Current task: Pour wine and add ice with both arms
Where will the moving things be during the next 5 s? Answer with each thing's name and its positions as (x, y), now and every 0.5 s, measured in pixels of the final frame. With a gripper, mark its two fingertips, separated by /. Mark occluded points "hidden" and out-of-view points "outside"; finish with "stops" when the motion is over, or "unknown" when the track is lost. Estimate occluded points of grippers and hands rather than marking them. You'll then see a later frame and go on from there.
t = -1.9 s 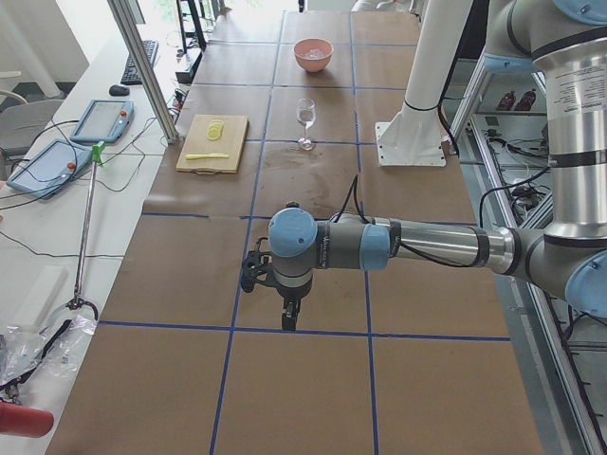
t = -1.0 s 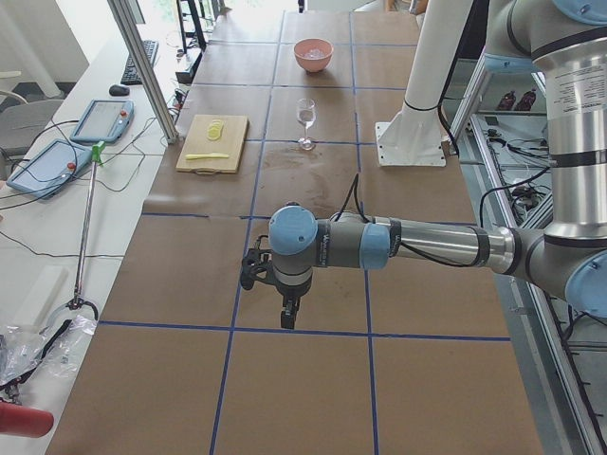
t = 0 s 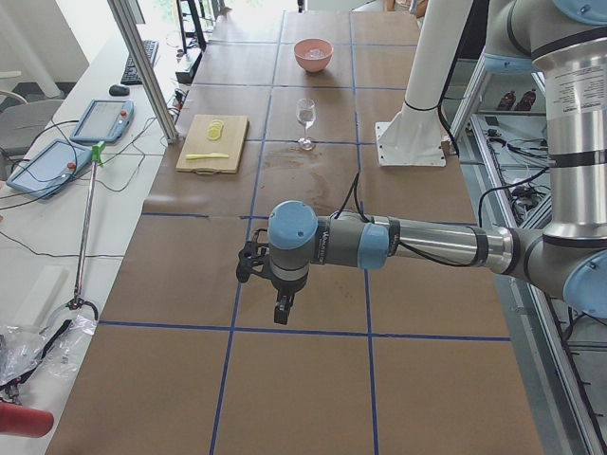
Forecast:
robot's left gripper: (279, 310)/(290, 277) (269, 300)/(283, 268) (261, 279)/(275, 250) (282, 260)/(295, 235) (294, 259)/(307, 235) (303, 247)/(312, 224) (309, 233)/(318, 212) (307, 226)/(313, 207) (304, 224)/(309, 207) (295, 225)/(299, 207) (290, 226)/(294, 208)
robot's right gripper: (302, 16)/(303, 9) (301, 16)/(302, 9) (302, 21)/(301, 16) stops

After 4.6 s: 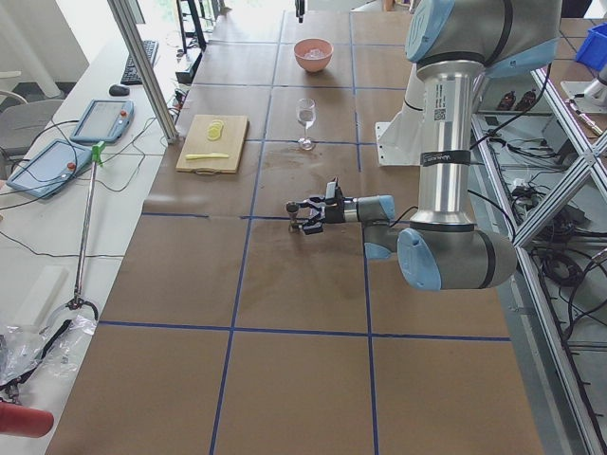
metal jigger: (293, 216) (293, 216) (293, 216) (293, 216) (292, 215) (291, 215) (290, 211) (290, 199) (291, 179) (292, 158) (296, 141)
robot's left gripper: (292, 225)/(296, 207) (289, 226)/(294, 208) (287, 228)/(291, 210) (286, 226)/(289, 212) (285, 223)/(288, 215) (284, 220)/(285, 215) (283, 218)/(284, 214) (283, 208)/(284, 203) (283, 182)/(285, 178) (284, 158)/(286, 154) (286, 138)/(288, 135)

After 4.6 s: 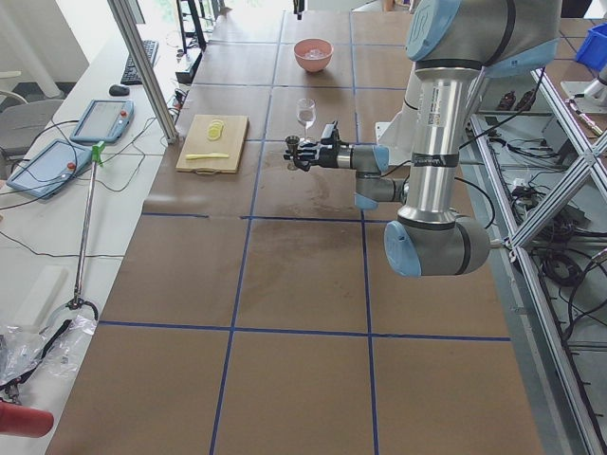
metal jigger: (292, 153) (298, 136) (302, 124) (304, 118) (307, 114) (307, 111) (302, 111) (300, 109) (299, 107) (298, 105) (296, 103)
robot's left gripper: (284, 153)/(286, 150) (288, 134)/(290, 131) (293, 127)/(296, 124) (295, 120)/(298, 120) (300, 117)/(303, 117) (299, 114)/(303, 115) (293, 115)/(296, 117) (292, 112)/(295, 114) (291, 112)/(295, 115) (290, 109)/(293, 113) (289, 106)/(292, 111)

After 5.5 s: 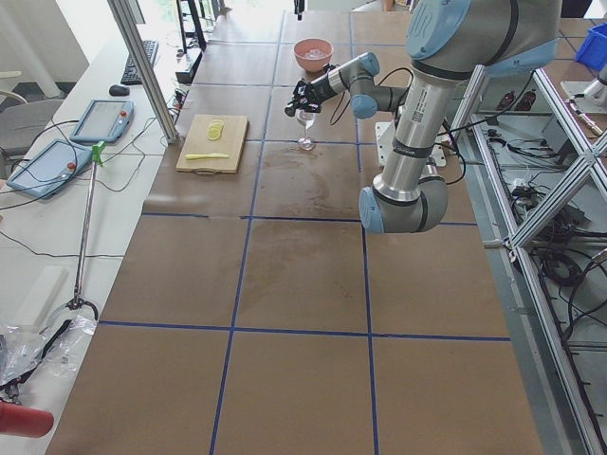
metal jigger: (295, 100) (296, 101) (297, 128) (299, 158) (300, 186) (298, 205) (296, 225) stops
robot's left gripper: (288, 106)/(292, 110) (288, 106)/(291, 110) (287, 116)/(290, 118) (289, 153)/(292, 154) (291, 196)/(295, 195) (289, 220)/(292, 216) (289, 230)/(292, 226) (289, 228)/(292, 224) (288, 226)/(291, 221) (287, 232)/(289, 227) (290, 231)/(292, 226)

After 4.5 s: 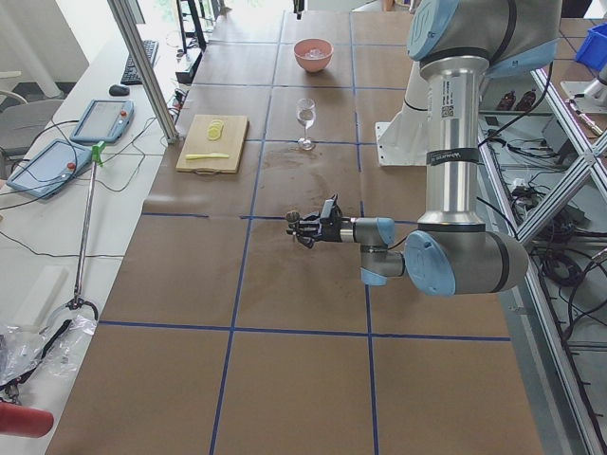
metal jigger: (293, 226) (296, 226) (298, 226) (300, 227) (301, 227) stops
robot's left gripper: (287, 232)/(289, 227) (290, 231)/(292, 226) (293, 231)/(294, 226) (293, 231)/(295, 226) (294, 230)/(296, 226) (294, 230)/(296, 226) (294, 231)/(296, 226) (294, 235)/(300, 222) (298, 238)/(306, 218) (304, 244)/(314, 224) (315, 249)/(328, 230)

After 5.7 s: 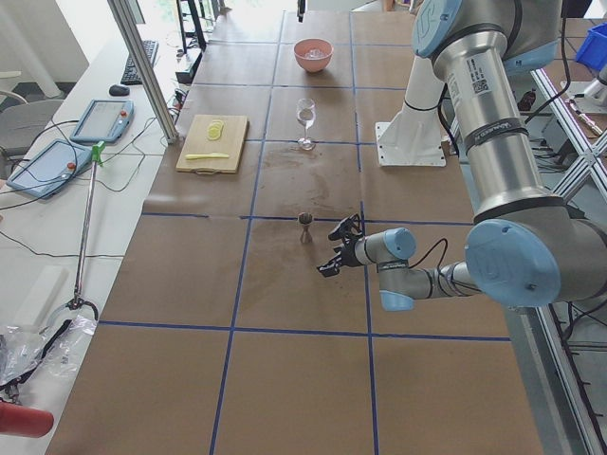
ice cube: (314, 54) (314, 54) (314, 54) (313, 54) (310, 53) (306, 52) (306, 64) (309, 86) (309, 100) (307, 110) (305, 116)
robot's left gripper: (316, 284)/(334, 267) (318, 306)/(336, 286) (319, 308)/(337, 287) (319, 306)/(336, 285) (319, 306)/(336, 285) (318, 305)/(336, 284) stops
robot's right gripper: (307, 35)/(306, 30) (315, 48)/(314, 42) (315, 55)/(314, 47) (314, 58)/(313, 52) (313, 57)/(312, 55) (309, 53)/(309, 52) (292, 60)/(294, 60) (305, 88)/(308, 88) (309, 96)/(312, 96) (305, 96)/(308, 96) (302, 98)/(308, 97)

